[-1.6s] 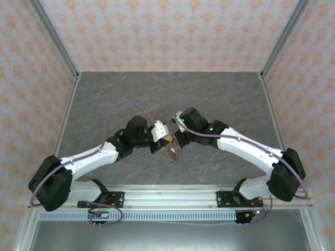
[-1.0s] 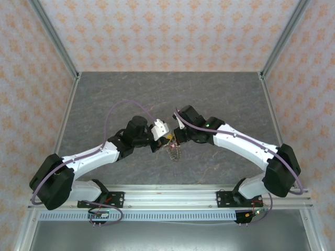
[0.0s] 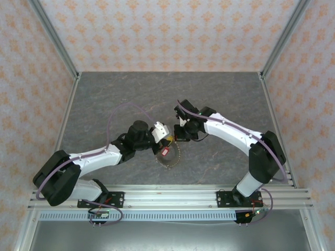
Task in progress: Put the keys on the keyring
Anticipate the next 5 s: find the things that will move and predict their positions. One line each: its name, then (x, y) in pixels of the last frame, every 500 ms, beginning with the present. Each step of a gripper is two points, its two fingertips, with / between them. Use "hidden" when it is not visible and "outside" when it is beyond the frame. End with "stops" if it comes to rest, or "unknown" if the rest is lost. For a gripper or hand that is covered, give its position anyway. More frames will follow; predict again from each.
metal keyring disc with tagged keys: (168, 154) (170, 153) (172, 151) (170, 155) (166, 160) (162, 165) (162, 164) (162, 164) (165, 160) (168, 155) (168, 135)
key with red tag: (175, 139) (178, 137) (181, 136) (182, 136) (182, 136) (182, 135) (182, 135) (182, 135) (182, 135) (182, 135) hidden
robot's left gripper: (173, 138)/(173, 138) (174, 139)/(174, 139) (174, 138)/(174, 138) (173, 139)/(173, 139) (174, 149)/(174, 149) (164, 140)/(168, 145) (143, 148)/(152, 150) (146, 160)/(152, 161) (155, 163)/(156, 164) (141, 147)/(153, 147) (143, 122)/(154, 121)
robot's right gripper: (178, 139)/(178, 139) (178, 139)/(181, 140) (183, 135)/(187, 135) (181, 139)/(186, 138) (184, 150)/(189, 151) (179, 160)/(184, 158) (176, 168)/(181, 167) (175, 164)/(181, 166) (174, 163)/(178, 164) (172, 153)/(173, 153) (174, 132)/(174, 131)

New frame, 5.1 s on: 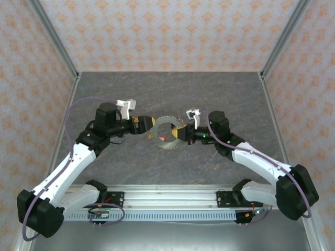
metal keyring disc with tagged keys: (167, 132) (165, 135) (164, 135) (164, 135) (164, 132) (161, 122) (160, 118) (160, 117) (160, 118) stops
robot's left gripper: (144, 121)/(154, 121) (149, 123)/(157, 125) (152, 129)/(157, 130) (155, 129)/(157, 130) (155, 127)/(155, 128) (151, 120)/(151, 120) (150, 115)/(151, 116) (149, 114)/(149, 115) (149, 114)/(149, 115) (150, 116)/(150, 116) (151, 117)/(151, 117)
robot's right gripper: (173, 132)/(174, 131) (170, 134)/(171, 133) (170, 133)/(170, 133) (169, 133)/(170, 132) (174, 129)/(176, 127) (183, 139)/(185, 137) (168, 142)/(169, 140) (168, 139)/(169, 137) (169, 137)/(171, 134) (177, 137)/(179, 134) (166, 140)/(168, 137)

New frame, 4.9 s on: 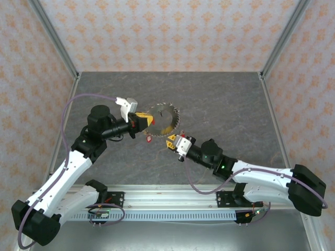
robot's right gripper: (167, 140)/(169, 138) (166, 138)/(168, 135) (165, 138)/(167, 136) (164, 136)/(166, 134) (165, 134)/(166, 132) (165, 134)/(167, 131) (164, 135)/(166, 131) (163, 136)/(166, 132) (165, 136)/(167, 133) (165, 135)/(166, 133) (166, 133)/(166, 133)

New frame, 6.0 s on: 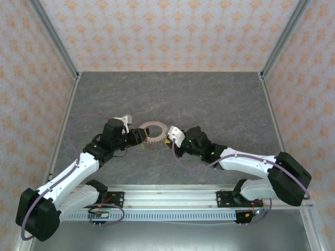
metal keyring disc with tagged keys: (153, 132) (153, 142) (157, 143) (161, 143) (165, 142) stops
robot's left gripper: (141, 135)/(146, 133) (134, 143)/(143, 140) (132, 132)/(143, 132) (136, 125)/(145, 129) (149, 128)/(154, 134) (160, 132)/(162, 139) (163, 134)/(164, 139) (164, 137)/(165, 138) (165, 139)/(165, 139) (163, 136)/(163, 136) (162, 136)/(162, 136)
robot's right gripper: (166, 140)/(166, 140) (165, 139)/(165, 139) (165, 137)/(165, 137) (166, 136)/(166, 136) (167, 135)/(167, 135) (166, 139)/(166, 139) (165, 139)/(165, 139) (166, 139)/(166, 139) (166, 140)/(166, 140) (177, 129)/(180, 127) (181, 131)/(187, 129)

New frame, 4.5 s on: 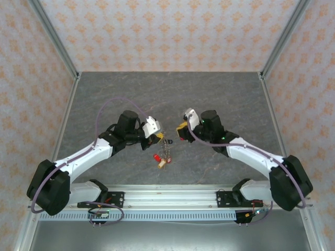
key with red tag: (182, 135) (182, 135) (182, 135) (182, 136) (181, 137) (183, 135) (174, 138) (170, 138) stops
robot's right gripper: (177, 129)/(180, 127) (181, 131)/(187, 129) (181, 134)/(185, 131) (181, 133)/(182, 131) (180, 133)/(181, 132) (183, 132)/(183, 132) (175, 135)/(175, 135) (168, 135)/(168, 135) (167, 134)/(167, 134) (170, 132)/(170, 132) (169, 132)/(170, 131)

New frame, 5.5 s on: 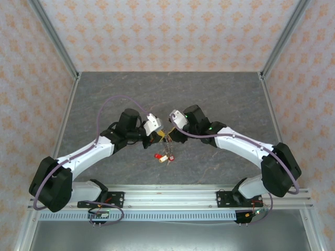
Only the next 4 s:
key with red tag: (169, 136) (170, 137) (171, 138) (171, 139) (171, 139) (172, 140) (173, 142) stops
robot's left gripper: (164, 135)/(164, 135) (166, 136)/(166, 136) (167, 137)/(167, 137) (167, 137)/(167, 137) (169, 137)/(170, 141) (168, 137)/(169, 139) (170, 139)/(170, 139) stops
robot's right gripper: (170, 134)/(173, 131) (173, 135)/(176, 130) (171, 139)/(173, 133) (170, 137)/(171, 136) (171, 137)/(171, 137) stops

